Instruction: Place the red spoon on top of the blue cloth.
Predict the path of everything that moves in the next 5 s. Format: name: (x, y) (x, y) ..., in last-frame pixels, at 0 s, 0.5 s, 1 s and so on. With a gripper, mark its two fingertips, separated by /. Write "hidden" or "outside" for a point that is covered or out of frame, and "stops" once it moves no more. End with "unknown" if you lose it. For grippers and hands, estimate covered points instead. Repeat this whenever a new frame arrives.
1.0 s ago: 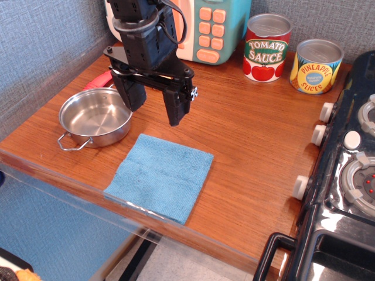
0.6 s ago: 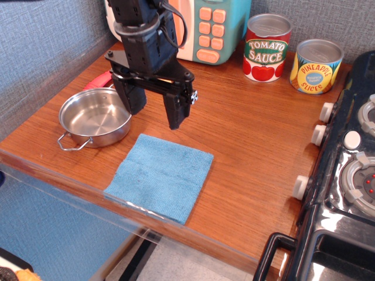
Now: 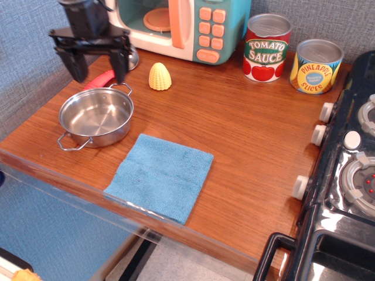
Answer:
red-handled spoon: (109, 75) (109, 75) (109, 75) (108, 75) (104, 74) (112, 46) (129, 69) (143, 126) (150, 142) (155, 164) (155, 163)
black robot gripper: (80, 81)/(121, 82) (77, 60)/(114, 60) (88, 68)/(122, 70) (90, 81)/(120, 82) (93, 80)/(110, 83) (101, 48)/(118, 52) (117, 73)/(136, 77) (130, 130)/(149, 137) (137, 145)/(156, 153) (129, 138)/(160, 148) (112, 122)/(153, 136)

